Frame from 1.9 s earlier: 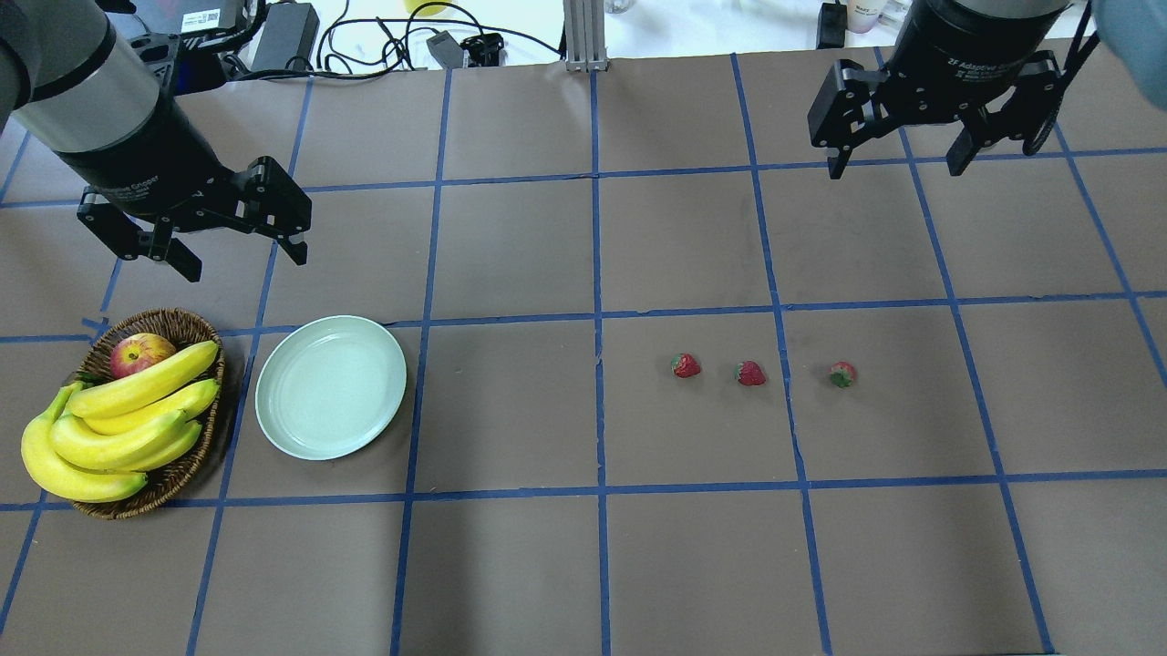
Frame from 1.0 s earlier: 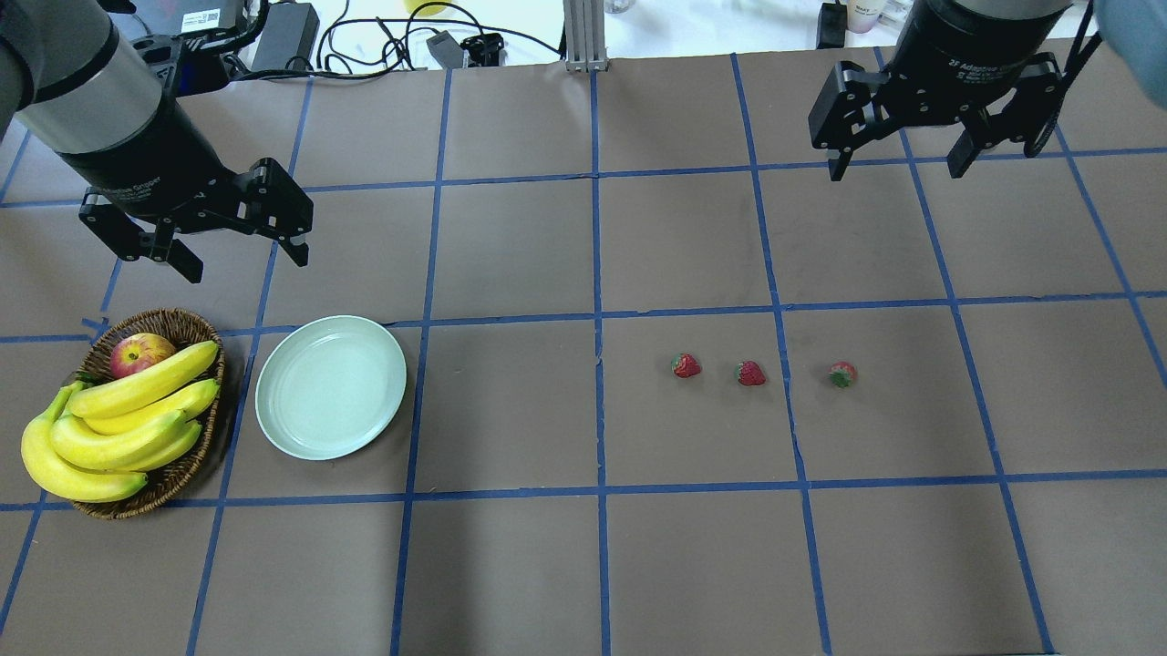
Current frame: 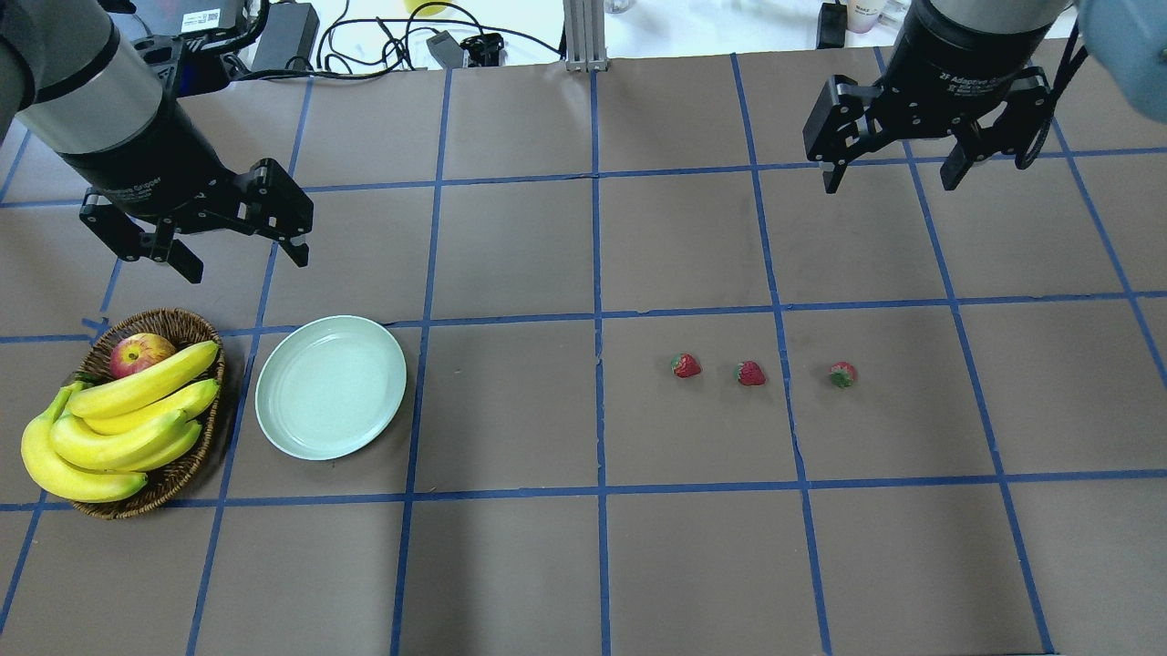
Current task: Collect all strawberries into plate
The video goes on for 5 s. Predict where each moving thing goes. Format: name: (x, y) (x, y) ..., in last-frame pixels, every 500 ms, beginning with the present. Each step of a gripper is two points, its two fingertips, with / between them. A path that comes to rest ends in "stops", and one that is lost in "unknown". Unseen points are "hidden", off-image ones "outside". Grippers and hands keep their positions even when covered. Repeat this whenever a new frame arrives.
red strawberry: (686, 366) (686, 366) (686, 366) (686, 366) (686, 366) (686, 366) (681, 365) (649, 356) (617, 347) (554, 357) (497, 378)
robot's right gripper: (832, 185)/(940, 182) (792, 202)/(891, 201) (695, 226)/(779, 227) (648, 295)/(720, 298) (652, 344)/(718, 347) (658, 370)/(718, 372) (663, 372)/(711, 373) (673, 367)/(700, 368) (635, 349)/(662, 354) (543, 358)/(570, 365) (478, 382)/(504, 390)

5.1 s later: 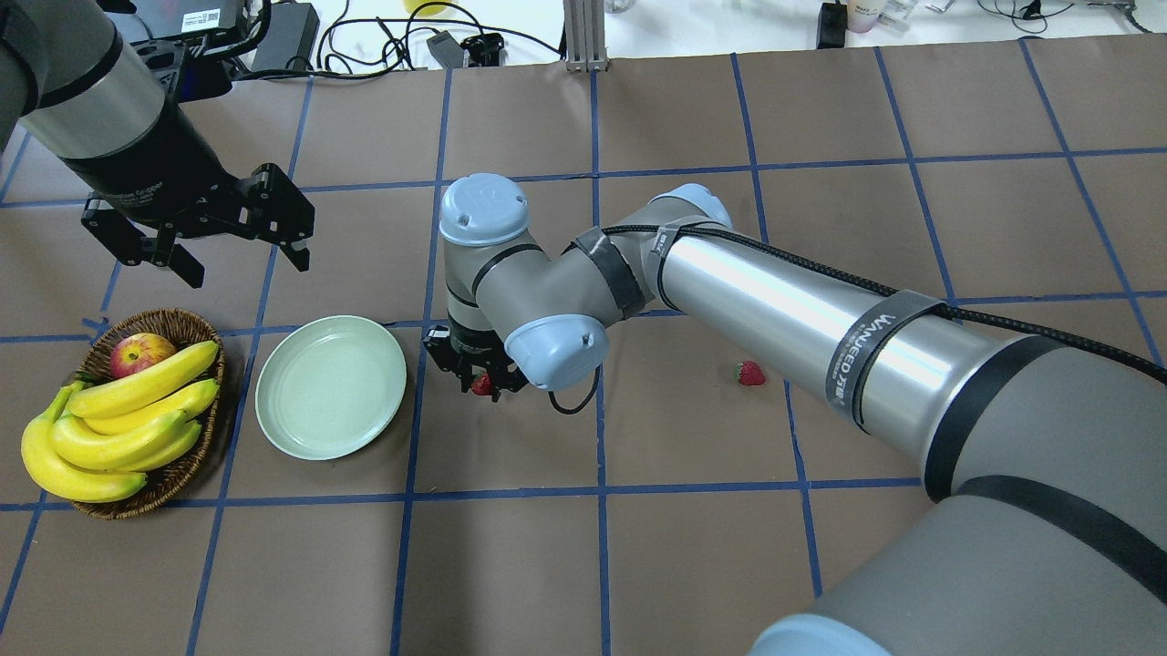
red strawberry: (749, 374) (749, 374) (749, 374) (749, 374) (749, 374) (752, 374) (719, 371) (636, 361) (560, 374) (546, 385) (556, 386)
robot's right gripper: (471, 386)/(497, 394) (461, 378)/(513, 394) (562, 329)/(633, 330) (660, 330)/(727, 322) (716, 354)/(777, 339) (732, 383)/(773, 372) (728, 386)/(750, 381) (616, 369)/(639, 370) (543, 381)/(565, 384) (528, 367)/(575, 374) (581, 309)/(649, 319)

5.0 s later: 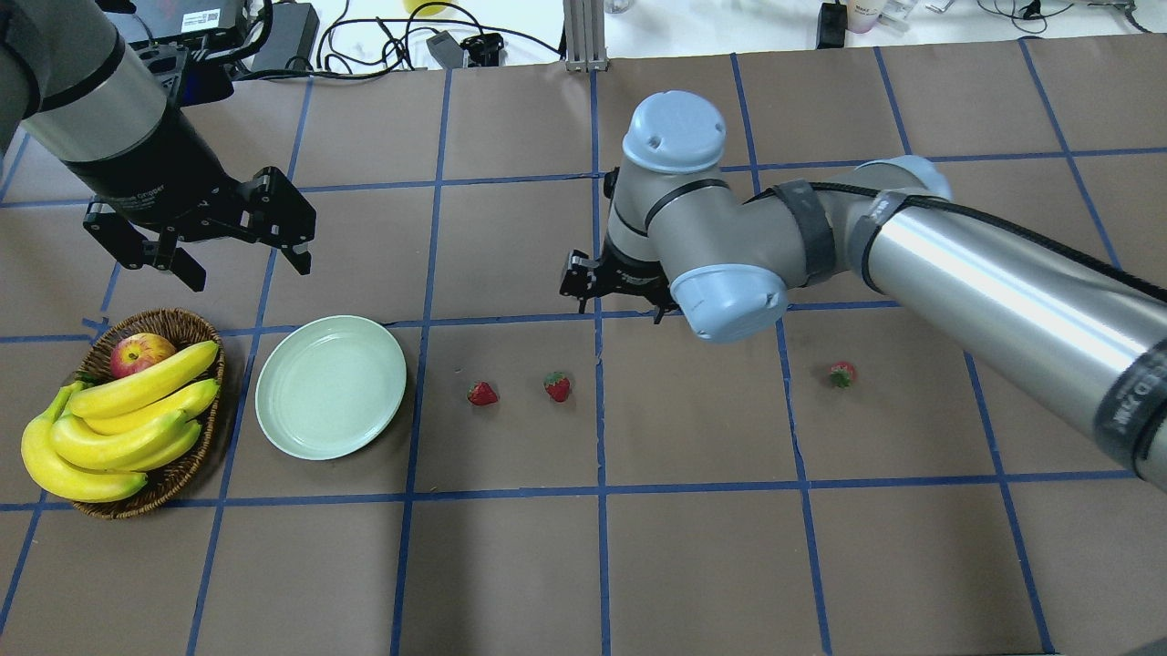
strawberry with green top: (841, 374) (841, 374) (841, 374) (841, 374) (840, 374) (827, 361) (767, 323) (624, 324) (538, 338) (513, 365) (509, 368)
robot's left gripper: (204, 286)/(300, 267) (204, 286)/(299, 267) (204, 287)/(300, 267) (204, 287)/(300, 267) (204, 287)/(300, 267) (204, 287)/(300, 267) (205, 286)/(301, 266) (209, 285)/(303, 265) (213, 294)/(307, 275) (218, 298)/(311, 277) (245, 294)/(333, 273)
robot's right gripper: (583, 308)/(651, 318) (717, 273)/(788, 276) (808, 315)/(876, 314) (801, 372)/(864, 374) (809, 376)/(857, 377) (831, 364)/(854, 364) (751, 319)/(775, 321) (585, 312)/(608, 315) (517, 345)/(539, 346) (500, 361)/(525, 363) (486, 351)/(552, 354)

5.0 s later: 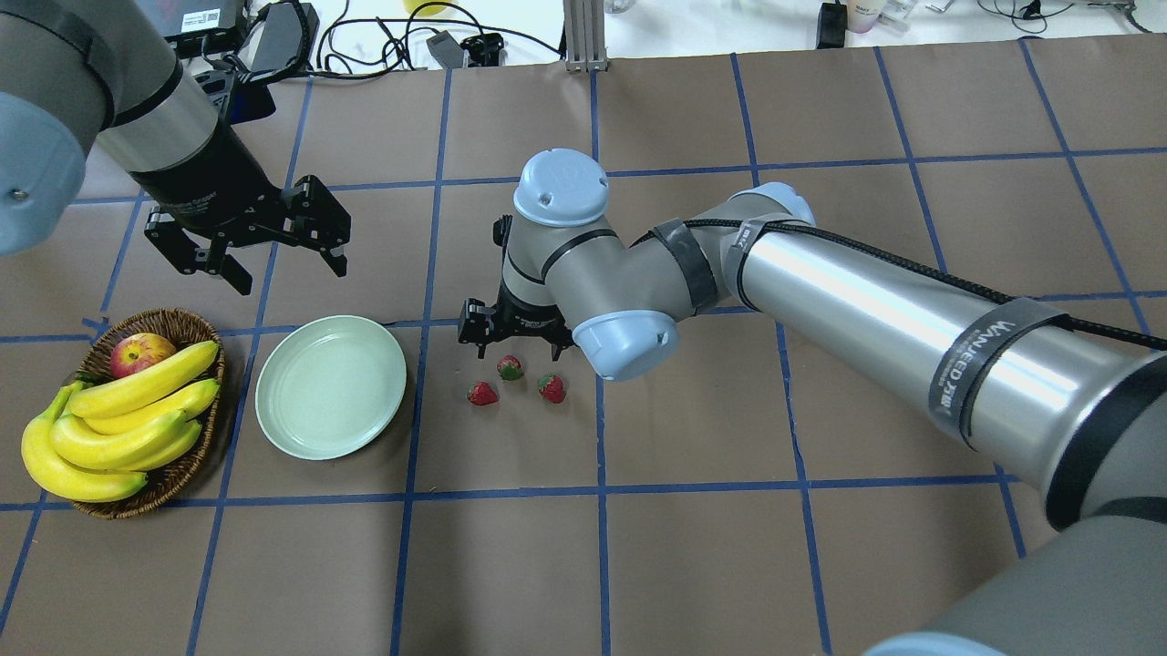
robot's left gripper: (246, 293)/(333, 272) (318, 260)/(395, 244) (392, 272)/(461, 263) (436, 308)/(499, 307) (460, 341)/(520, 341) (470, 354)/(529, 357) (476, 376)/(523, 379) (492, 378)/(512, 380) (469, 325)/(490, 327) (346, 312)/(368, 311) (272, 377)/(293, 376)
robot's right gripper: (487, 351)/(553, 354) (585, 289)/(661, 290) (716, 250)/(808, 252) (771, 210)/(876, 201) (757, 177)/(863, 171) (726, 181)/(828, 181) (724, 178)/(826, 178) (724, 178)/(825, 177) (747, 171)/(849, 171) stops

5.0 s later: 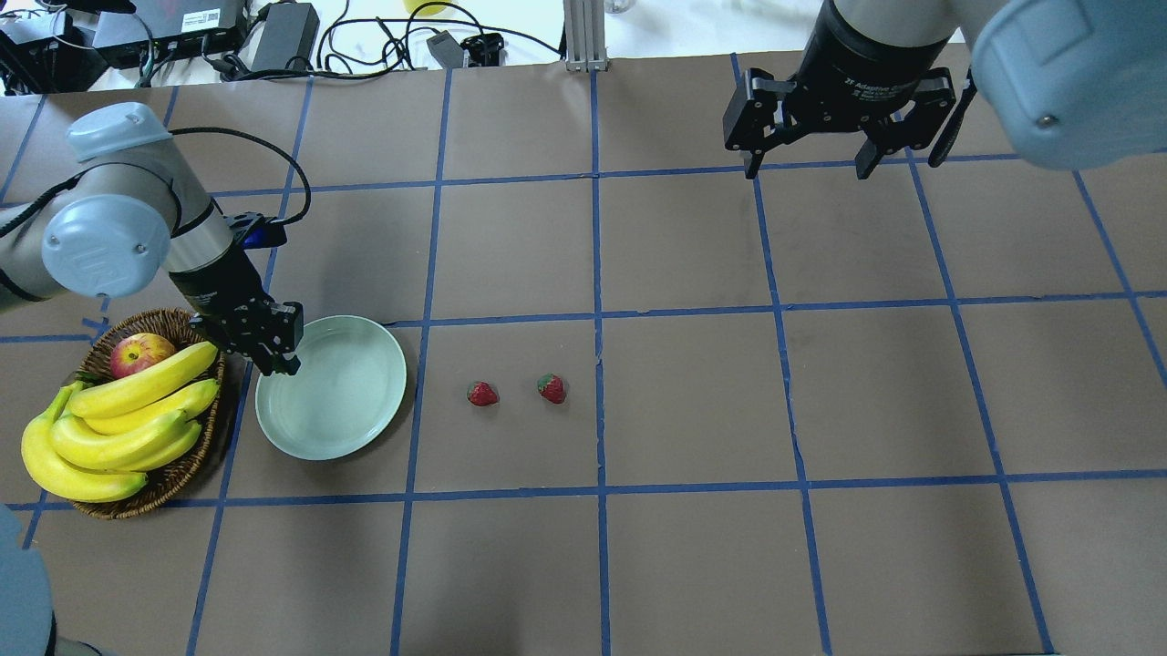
robot's left gripper: (272, 378)/(293, 376) (271, 399)/(291, 396) (268, 387)/(308, 380) (300, 334)/(366, 322) (389, 338)/(455, 321) (435, 377)/(498, 361) (446, 401)/(509, 386) (451, 414)/(509, 400) (478, 411)/(491, 408) (481, 378)/(482, 377) (461, 378)/(499, 367)

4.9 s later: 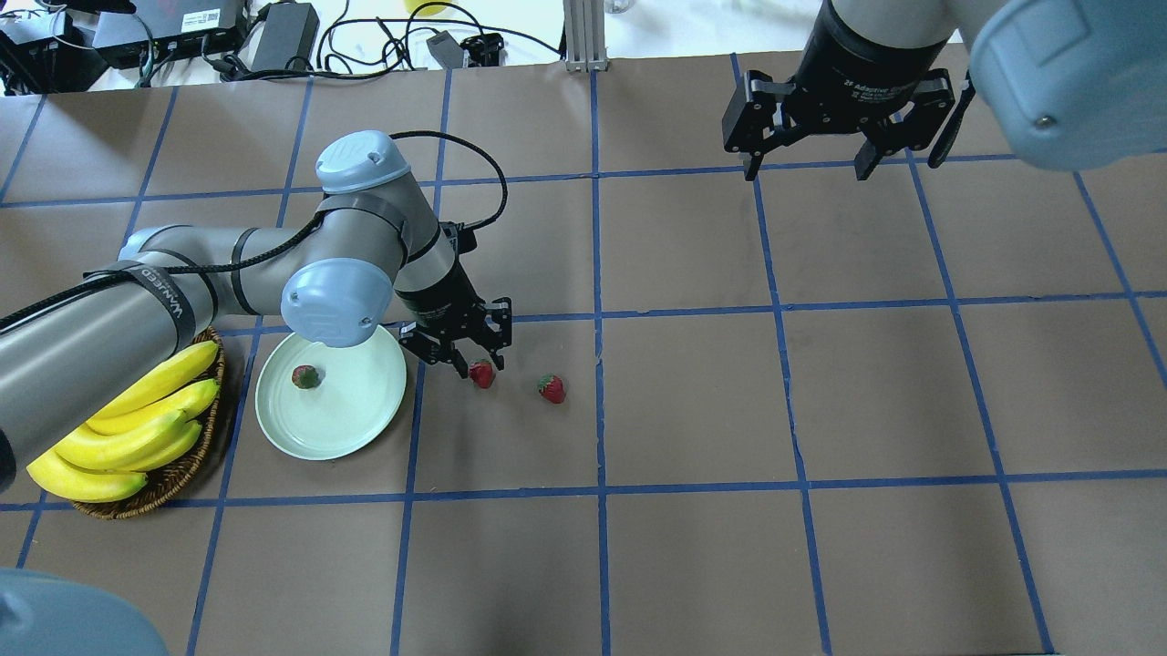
red strawberry: (481, 374) (485, 374) (483, 374) (483, 368) (476, 354) (412, 320) (351, 343) (352, 387) stops
robot's left gripper: (469, 377)/(492, 370) (447, 383)/(508, 366) (452, 394)/(510, 378) (471, 397)/(500, 389) (475, 378)/(492, 372) (406, 336)/(423, 330) (329, 365)/(347, 361) (318, 381)/(348, 375) (339, 355)/(404, 331) (452, 343)/(514, 315) (514, 379)/(572, 345)

